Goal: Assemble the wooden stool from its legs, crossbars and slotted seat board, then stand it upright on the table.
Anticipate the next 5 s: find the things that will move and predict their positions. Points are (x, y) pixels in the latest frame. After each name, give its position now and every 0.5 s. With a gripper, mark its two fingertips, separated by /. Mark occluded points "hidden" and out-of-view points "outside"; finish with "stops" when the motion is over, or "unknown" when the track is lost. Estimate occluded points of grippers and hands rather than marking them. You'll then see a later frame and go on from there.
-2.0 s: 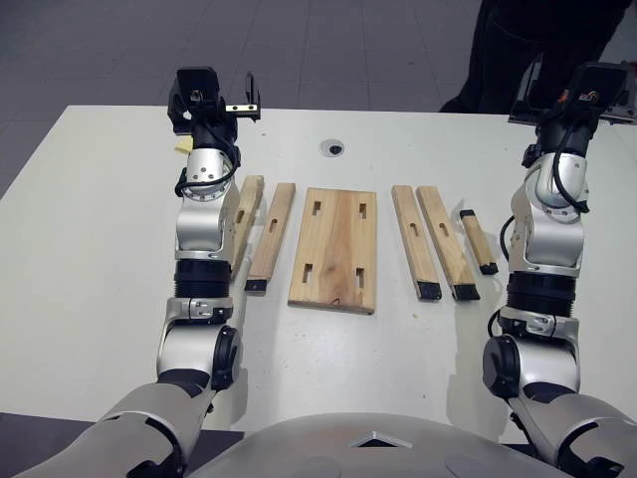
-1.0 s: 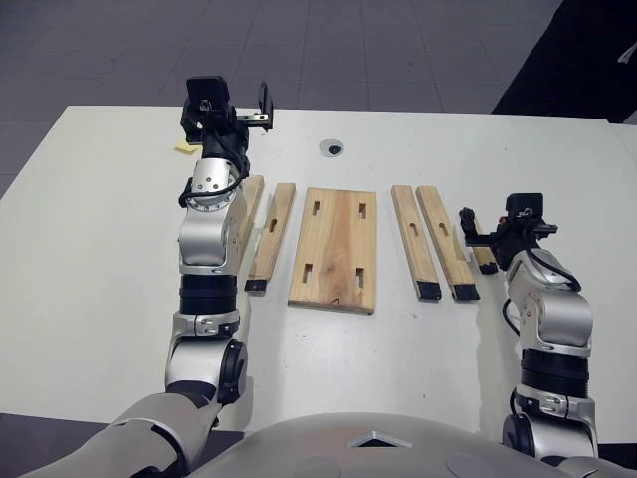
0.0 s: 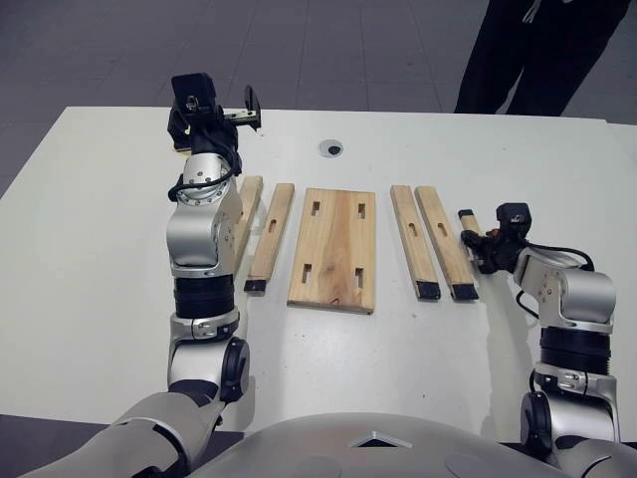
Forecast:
short wooden crossbar with two black ends: (478, 242) (482, 241) (499, 160) (488, 103) (436, 82) (417, 82) (412, 89) (395, 99) (356, 100) (289, 100) (214, 181)
left gripper: (177, 97)/(249, 86) (186, 105)/(255, 94) (209, 94)/(279, 91) (277, 68)/(338, 69) (411, 18)/(449, 16) (426, 15)/(455, 12) (414, 28)/(433, 29) (393, 43)/(408, 45) (347, 47)/(361, 49) (273, 46)/(289, 54) (193, 140)/(209, 147)
right gripper: (463, 233)/(499, 230) (471, 233)/(491, 230) (488, 156)/(511, 152) (474, 101)/(501, 93) (417, 78)/(445, 61) (398, 80)/(425, 63) (395, 84)/(421, 66) (386, 103)/(416, 82) (371, 151)/(408, 121) (376, 178)/(428, 133) (419, 137)/(485, 122)

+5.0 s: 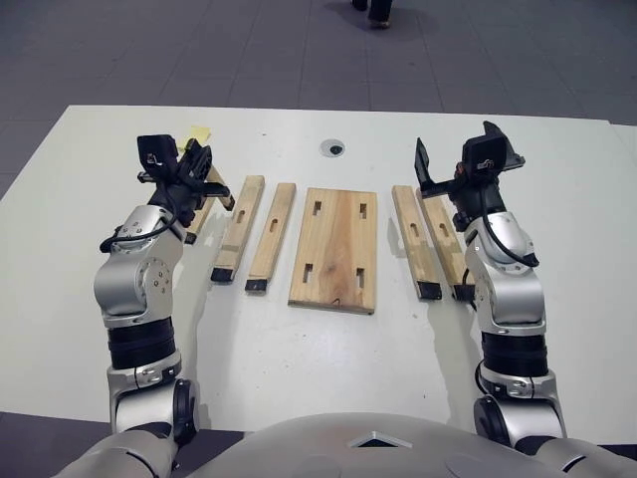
short wooden crossbar with two black ends: (214, 181) (220, 186) (227, 191) (224, 193) (221, 196) (224, 197) (225, 197) (226, 196) (231, 194) (236, 202) (237, 198)
left gripper: (193, 140)/(209, 147) (200, 146)/(215, 153) (206, 152)/(222, 159) (203, 157)/(218, 163) (196, 158)/(211, 163) (194, 161)/(209, 166) (196, 160)/(211, 165) (198, 159)/(213, 164) (214, 159)/(228, 166) (222, 169)/(235, 175) (215, 163)/(246, 168)
right gripper: (419, 137)/(485, 122) (412, 136)/(477, 123) (404, 135)/(469, 124) (405, 136)/(470, 125) (405, 138)/(469, 127) (405, 142)/(469, 133) (404, 143)/(468, 135) (403, 144)/(467, 136) (400, 143)/(464, 133) (393, 138)/(458, 125) (394, 133)/(459, 119)

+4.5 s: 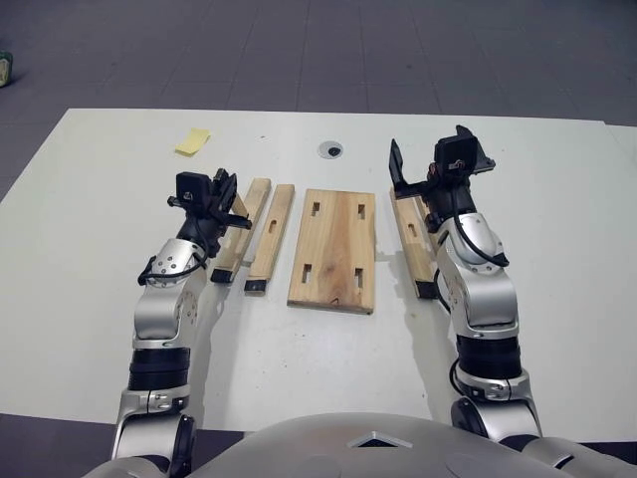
short wooden crossbar with two black ends: (236, 202) (237, 198) (239, 194) (240, 189) (239, 190) (239, 192) (241, 192) (243, 191) (241, 191) stops
left gripper: (222, 169)/(235, 175) (215, 163)/(246, 168) (208, 157)/(257, 160) (201, 150)/(268, 152) (201, 128)/(269, 130) (200, 106)/(269, 107) (205, 95)/(274, 96) (153, 41)/(232, 42) (169, 134)/(235, 142) (187, 204)/(245, 214) (194, 233)/(252, 240)
right gripper: (393, 138)/(458, 125) (394, 133)/(459, 119) (394, 127)/(461, 113) (395, 122)/(462, 107) (389, 124)/(454, 109) (383, 126)/(447, 112) (381, 127)/(444, 111) (383, 127)/(444, 111) (402, 127)/(465, 115) (396, 135)/(459, 123) (389, 135)/(451, 122)

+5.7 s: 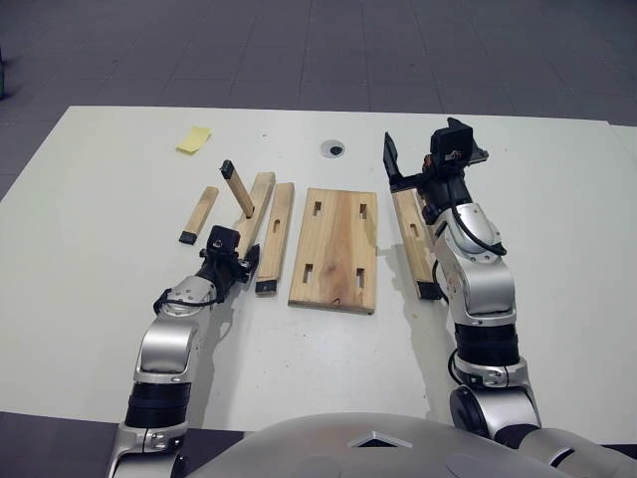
short wooden crossbar with two black ends: (238, 189) (264, 124) (299, 22) (360, 25) (373, 35) (361, 48) (345, 61) (376, 48) (428, 25) (414, 45) (410, 48)
slotted wooden leg: (249, 223) (276, 161) (317, 62) (366, 68) (382, 70) (387, 70) (390, 71) (422, 61) (461, 53) (455, 71) (455, 73)
wooden seat board with four slots: (336, 249) (336, 249) (336, 249) (336, 249) (336, 249) (336, 249) (336, 249) (336, 249) (336, 249) (337, 247) (345, 215)
left gripper: (228, 239)/(258, 245) (248, 185)/(277, 195) (277, 101)/(312, 117) (320, 98)/(351, 122) (331, 103)/(359, 129) (333, 107)/(362, 138) (334, 111)/(365, 147) (345, 132)/(375, 190) (348, 198)/(352, 264) (339, 244)/(328, 297) (343, 218)/(335, 272)
right gripper: (386, 131)/(449, 117) (391, 82)/(441, 74) (391, 0)/(420, 0) (380, 0)/(412, 0) (411, 0)/(433, 0) (421, 0)/(440, 0) (423, 0)/(443, 0) (463, 0)/(483, 0) (519, 0)/(537, 0) (501, 5)/(519, 12) (497, 4)/(515, 13)

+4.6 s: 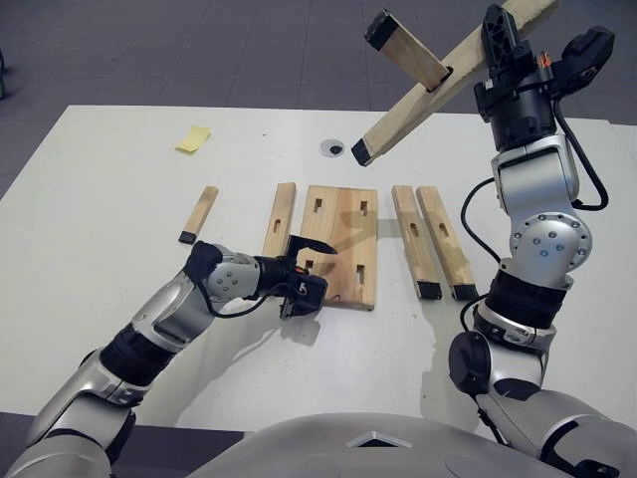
short wooden crossbar with two black ends: (408, 51) (410, 48) (400, 114) (397, 139) (394, 165) (366, 178) (354, 189) (357, 200) (363, 208) stops
slotted wooden leg: (452, 76) (456, 73) (455, 115) (447, 145) (440, 175) (418, 172) (406, 173) (405, 174) (409, 175) stops
wooden seat board with four slots: (337, 246) (346, 207) (346, 206) (346, 206) (346, 206) (343, 209) stops
left gripper: (337, 252)/(324, 302) (344, 209)/(337, 265) (184, 50)/(253, 70) (163, 59)/(229, 64) (142, 68)/(206, 58) (116, 35)/(184, 20) (119, 25)/(186, 11) (133, 25)/(200, 12) (156, 28)/(222, 17) (261, 101)/(313, 138) (318, 178)/(350, 228)
right gripper: (494, 6)/(512, 15) (498, 3)/(516, 13) (481, 56)/(501, 69) (473, 92)/(493, 106) (465, 128)/(485, 142) (427, 126)/(452, 139) (405, 130)/(435, 142) (387, 148)/(426, 154) (377, 160)/(425, 162) (435, 38)/(496, 46) (449, 18)/(509, 29)

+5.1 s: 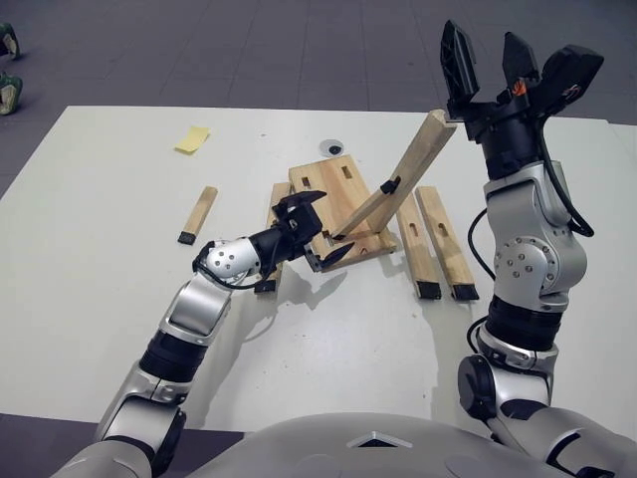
short wooden crossbar with two black ends: (365, 209) (365, 209) (367, 207) (374, 195) (384, 182) (394, 170) (371, 184) (345, 209) (335, 208) stops
slotted wooden leg: (411, 174) (411, 174) (413, 173) (422, 167) (431, 158) (436, 151) stops
wooden seat board with four slots: (340, 212) (340, 212) (342, 212) (347, 210) (352, 208) (356, 206) stops
slotted wooden leg: (416, 242) (416, 242) (417, 242) (423, 240) (430, 237) (435, 235) stops
left gripper: (326, 193)/(354, 243) (339, 212)/(353, 238) (336, 229)/(342, 236) (337, 213)/(342, 219) (345, 195)/(348, 203) (356, 180)/(359, 188) (361, 175)/(364, 180) (340, 157)/(345, 160) (273, 86)/(294, 89) (261, 98)/(308, 98) (236, 104)/(300, 103)
right gripper: (449, 20)/(509, 32) (433, 25)/(493, 35) (429, 31)/(490, 40) (430, 34)/(493, 43) (460, 22)/(516, 40) (528, 17)/(566, 38) (508, 66)/(527, 76) (406, 167)/(425, 165) (337, 221)/(378, 200) (341, 227)/(373, 211) (344, 230)/(365, 217)

